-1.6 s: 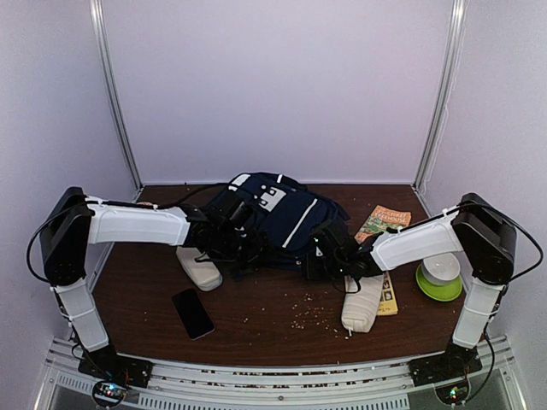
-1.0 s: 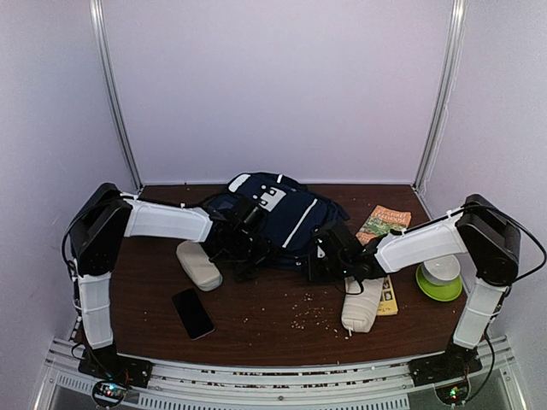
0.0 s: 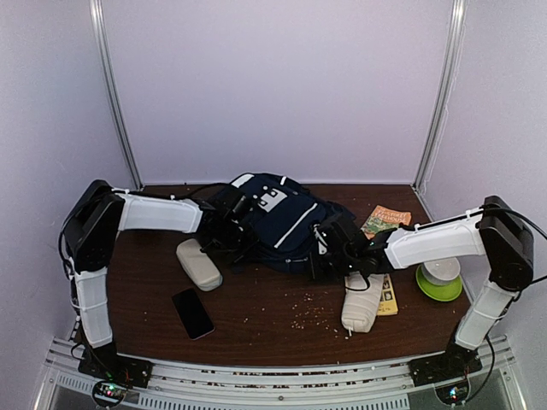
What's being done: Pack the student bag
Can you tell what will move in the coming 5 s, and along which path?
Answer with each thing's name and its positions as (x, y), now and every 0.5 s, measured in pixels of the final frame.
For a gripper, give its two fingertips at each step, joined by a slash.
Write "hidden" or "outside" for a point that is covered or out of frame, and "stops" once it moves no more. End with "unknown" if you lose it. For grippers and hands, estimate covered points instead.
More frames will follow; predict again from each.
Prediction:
left gripper: (251, 248)/(243, 255) (245, 241)/(238, 246) (239, 234)/(234, 237) (241, 230)/(236, 234) (257, 236)/(252, 244) (270, 254)/(265, 260) (264, 256)/(259, 259) (267, 253)/(262, 257) (276, 253)/(271, 258) (285, 254)/(280, 260) (270, 260)/(265, 265)
right gripper: (308, 262)/(310, 271) (317, 255)/(319, 263) (322, 251)/(324, 259) (310, 260)/(313, 269) (304, 260)/(306, 269) (296, 266)/(298, 274) (296, 266)/(298, 275) (295, 267)/(298, 275) (294, 268)/(297, 277) stops

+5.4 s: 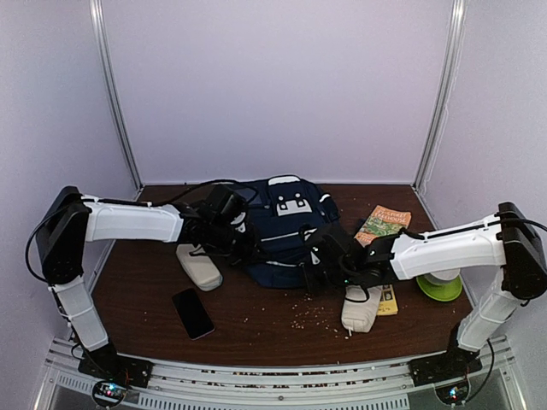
navy blue backpack: (278, 229) (277, 230) (270, 226) (262, 224) (264, 226) (269, 229) (283, 230) (288, 229) stops
left gripper: (264, 257)/(260, 261) (249, 252)/(245, 255) (228, 238)/(224, 241) (217, 233)/(213, 236) (217, 235)/(212, 239) (228, 241)/(224, 245) (265, 252)/(261, 257) (280, 251)/(276, 256) (286, 249)/(282, 254) stops
right gripper: (303, 268)/(305, 278) (324, 255)/(327, 264) (318, 243)/(320, 251) (311, 239)/(313, 247) (320, 237)/(323, 244) (325, 239)/(325, 247) (317, 257)/(321, 263) (320, 251)/(324, 257) (318, 247)/(322, 253) stops

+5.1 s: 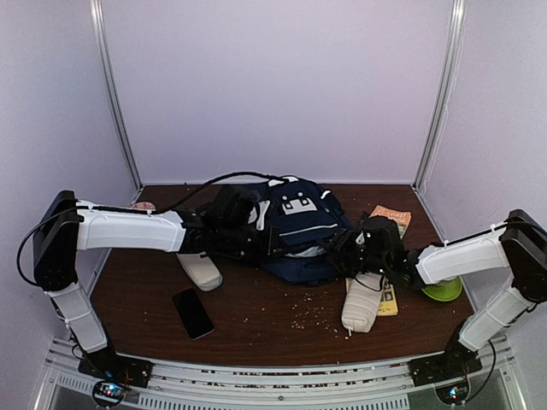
left gripper: (288, 249)/(285, 253) (288, 250)/(285, 254) (288, 251)/(285, 255) (282, 259)/(275, 267) (276, 268)/(266, 278) (270, 276)/(257, 289) (272, 273)/(258, 286) (272, 272)/(256, 286) (261, 272)/(247, 286) (250, 266)/(239, 280) (260, 254)/(249, 269)

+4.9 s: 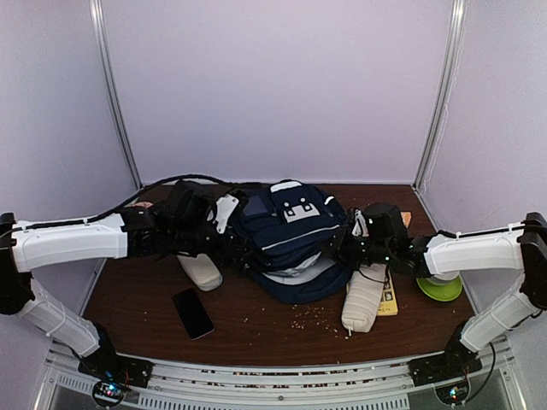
navy blue backpack: (289, 238) (289, 240) (285, 239) (280, 237) (256, 229) (250, 224) (251, 232) (252, 237) (251, 237) (250, 237) (256, 235)
cream quilted pencil pouch: (363, 293) (363, 293) (363, 293) (363, 293) (363, 293) (363, 293) (363, 294) (351, 284) (321, 266) (292, 249) (286, 261)
left gripper: (256, 255)/(245, 270) (288, 251)/(275, 265) (293, 247)/(280, 260) (288, 242)/(276, 254) (267, 216)/(259, 229) (261, 204)/(255, 218) (262, 219)/(255, 231) (260, 223)/(253, 235) (261, 219)/(254, 231) (262, 214)/(255, 226) (270, 214)/(264, 226)
right gripper: (320, 244)/(323, 249) (319, 244)/(322, 249) (317, 237)/(321, 243) (315, 229)/(318, 234) (340, 243)/(344, 253) (357, 263)/(358, 276) (361, 279)/(363, 289) (352, 274)/(356, 283) (323, 256)/(327, 264) (293, 238)/(299, 245) (286, 249)/(292, 255)

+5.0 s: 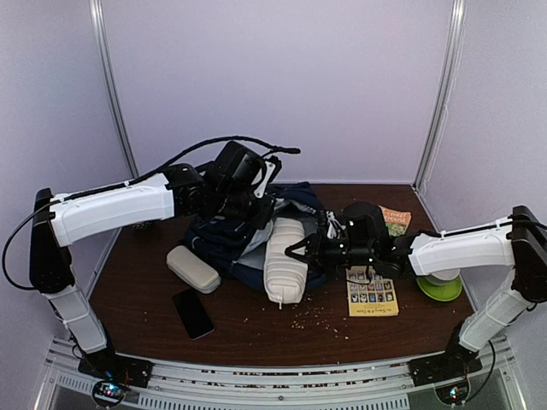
navy blue backpack: (256, 236) (269, 248) (263, 245) (262, 241) (262, 241) (260, 239) (259, 234) (256, 234) (250, 246) (248, 250) (247, 251)
cream quilted pencil pouch: (285, 261) (286, 244) (271, 234) (269, 232) (271, 232) (266, 228) (259, 226) (253, 226) (249, 232) (247, 235) (246, 237)
light grey glasses case: (193, 269) (193, 269) (190, 271) (188, 272) (188, 272) (188, 273) (186, 274) (185, 274) stops
left gripper: (271, 214)/(264, 226) (274, 216)/(268, 227) (277, 214)/(271, 223) (269, 206)/(264, 213) (268, 203)/(262, 210) (267, 202)/(262, 208) (259, 196)/(254, 202) (253, 196)/(248, 203) (251, 215)/(246, 221) (248, 224)/(243, 230) (245, 226)/(240, 232)
right gripper: (285, 250)/(291, 256) (291, 232)/(297, 240) (280, 224)/(284, 234) (276, 211)/(284, 230) (276, 227)/(283, 237) (282, 227)/(289, 238) (304, 214)/(311, 228) (334, 219)/(340, 235) (377, 262)/(377, 274) (384, 247)/(389, 262) (385, 230)/(395, 246)

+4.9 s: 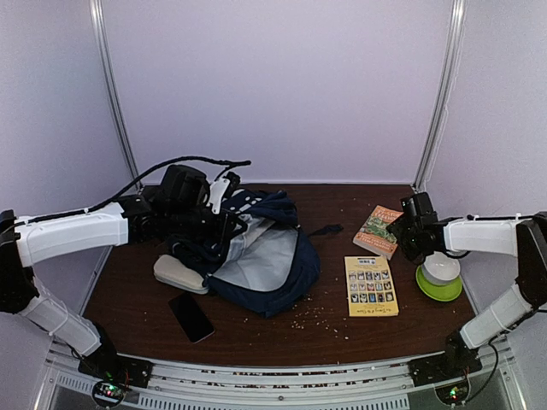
orange Treehouse book: (382, 231) (381, 231) (379, 232) (375, 235) (370, 249) (370, 250) (370, 250) (367, 251) (362, 245) (357, 234) (337, 219)
yellow book: (371, 286) (371, 286) (370, 288) (368, 292) (368, 292) (368, 292) (368, 292) (363, 293) (360, 294) stops
left gripper: (246, 226)/(241, 232) (242, 226)/(237, 232) (245, 226)/(240, 232) (253, 226)/(248, 233) (267, 218)/(260, 231) (268, 216)/(260, 229) (268, 223)/(260, 237) (268, 225)/(260, 238) (269, 222)/(260, 236) (269, 218)/(261, 232) (276, 206)/(271, 220)
right gripper: (387, 227)/(397, 244) (382, 235)/(391, 251) (385, 230)/(391, 242) (392, 216)/(397, 225) (394, 212)/(402, 227) (383, 235)/(394, 248) (379, 249)/(392, 264) (379, 257)/(390, 271) (377, 251)/(386, 263) (374, 238)/(382, 247) (361, 223)/(370, 231)

